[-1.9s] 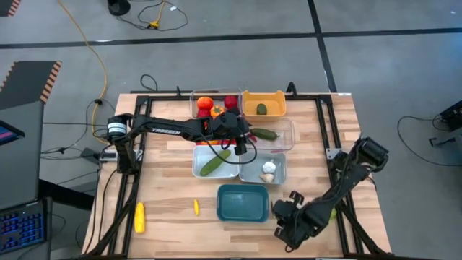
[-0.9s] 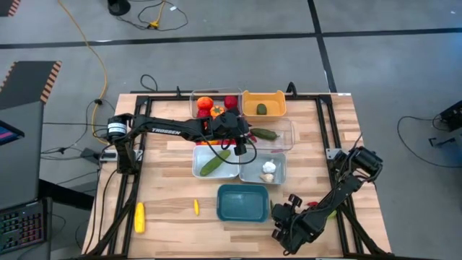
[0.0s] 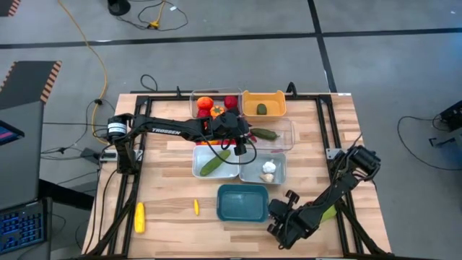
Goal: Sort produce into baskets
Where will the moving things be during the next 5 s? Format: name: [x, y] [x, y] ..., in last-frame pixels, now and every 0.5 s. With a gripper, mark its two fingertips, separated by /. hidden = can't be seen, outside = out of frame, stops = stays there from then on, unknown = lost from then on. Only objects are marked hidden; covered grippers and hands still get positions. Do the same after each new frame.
robot's left gripper: [251, 126]/[253, 134] [244, 121]/[246, 130] [219, 142]/[219, 152] [213, 171]/[211, 180] [201, 193]/[204, 201] [196, 203]/[201, 209] [195, 202]/[201, 208] [194, 204]/[200, 209] [197, 206]/[198, 206] [203, 214]/[203, 215] [236, 197]/[236, 198]
robot's right gripper: [272, 209]/[273, 208] [288, 191]/[288, 190] [284, 142]/[285, 140] [280, 135]/[283, 130] [282, 134]/[286, 127] [284, 134]/[288, 128] [285, 142]/[288, 135] [284, 153]/[286, 145] [292, 162]/[293, 155] [295, 171]/[296, 163] [302, 185]/[303, 177]

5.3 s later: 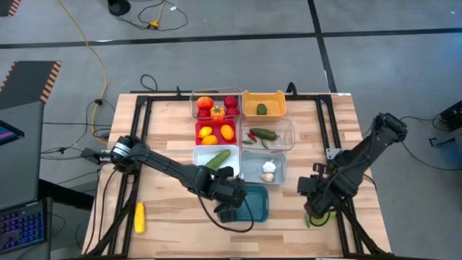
light green gourd: [321, 216] [321, 216] [321, 216] [321, 216] [321, 216] [321, 216] [317, 213] [294, 196] [268, 180] [234, 167] [225, 163]
robot's left gripper: [238, 194]/[238, 199] [239, 190]/[239, 200] [239, 190]/[239, 200] [239, 190]/[239, 200] [239, 190]/[239, 200] [239, 190]/[239, 200] [239, 190]/[239, 200] [226, 183]/[225, 193] [207, 188]/[206, 198] [200, 196]/[198, 206] [157, 179]/[160, 186]
robot's right gripper: [308, 194]/[310, 186] [314, 215]/[314, 206] [316, 219]/[315, 206] [317, 227]/[316, 207] [318, 230]/[314, 211] [319, 225]/[316, 207] [324, 221]/[321, 208] [316, 209]/[316, 198] [261, 183]/[262, 172] [231, 171]/[232, 160] [225, 167]/[225, 156]

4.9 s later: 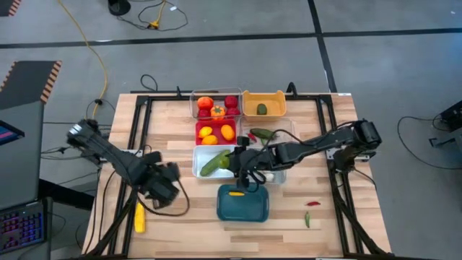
light green gourd: [226, 162] [223, 167] [221, 169] stops
robot's left gripper: [165, 177]/[166, 185] [143, 200]/[147, 206] [144, 214]/[151, 223] [136, 227]/[142, 238] [136, 227]/[143, 238] [142, 224]/[149, 233] [157, 223]/[163, 231] [151, 202]/[158, 211] [147, 199]/[153, 207] [143, 201]/[147, 207] [152, 207]/[154, 211]
robot's right gripper: [225, 166]/[226, 156] [223, 169]/[223, 157] [222, 167]/[223, 151] [225, 170]/[224, 153] [234, 166]/[233, 149] [241, 160]/[241, 142] [241, 162]/[240, 144] [241, 163]/[240, 145] [243, 163]/[242, 145] [245, 163]/[244, 146] [262, 160]/[262, 142]

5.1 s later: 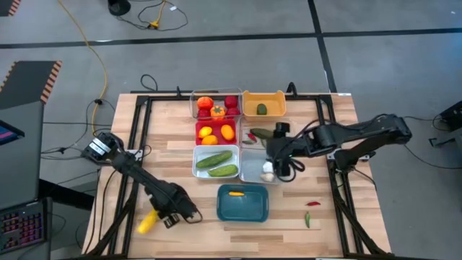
large yellow corn cob: [149, 220] [196, 210] [219, 208] [242, 206] [243, 212] stops
robot's left gripper: [158, 208]/[160, 213] [208, 197]/[210, 202] [241, 185]/[242, 191] [242, 179]/[242, 191] [246, 162]/[244, 173] [245, 151]/[244, 163] [243, 150]/[241, 161] [216, 135]/[216, 148] [193, 128]/[195, 141] [186, 134]/[188, 147] [180, 140]/[182, 153]
robot's right gripper: [266, 159]/[266, 141] [283, 156]/[286, 139] [292, 169]/[295, 152] [295, 188]/[300, 171] [295, 204]/[305, 192] [300, 218]/[312, 208] [303, 222]/[314, 213] [304, 221]/[312, 214] [306, 221]/[311, 216] [304, 224]/[306, 222] [290, 210]/[292, 207]

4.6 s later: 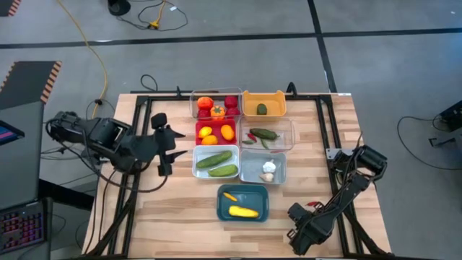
robot's left gripper: [185, 136]/[186, 149] [181, 143]/[183, 155] [172, 138]/[174, 149] [172, 135]/[174, 146] [178, 136]/[181, 146] stops
robot's right gripper: [303, 224]/[305, 222] [286, 200]/[288, 198] [274, 157]/[275, 154] [271, 132]/[272, 129] [271, 124]/[272, 122] [269, 127]/[273, 120] [286, 141]/[292, 132] [296, 158]/[301, 149] [309, 198]/[313, 187] [312, 207]/[314, 196] [311, 208]/[312, 197]

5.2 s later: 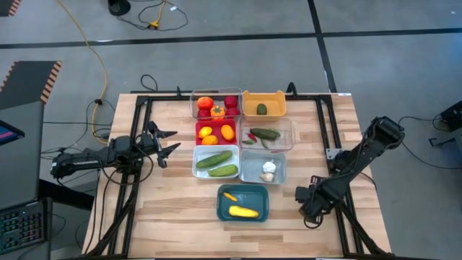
robot's right gripper: [310, 209]/[311, 198] [314, 206]/[315, 199] [310, 204]/[310, 201] [280, 170]/[280, 167] [272, 141]/[272, 138] [275, 136]/[277, 130] [291, 135]/[292, 134] [280, 141]/[280, 141] [282, 146]/[282, 146] [287, 144]/[287, 143] [289, 142]/[289, 142]

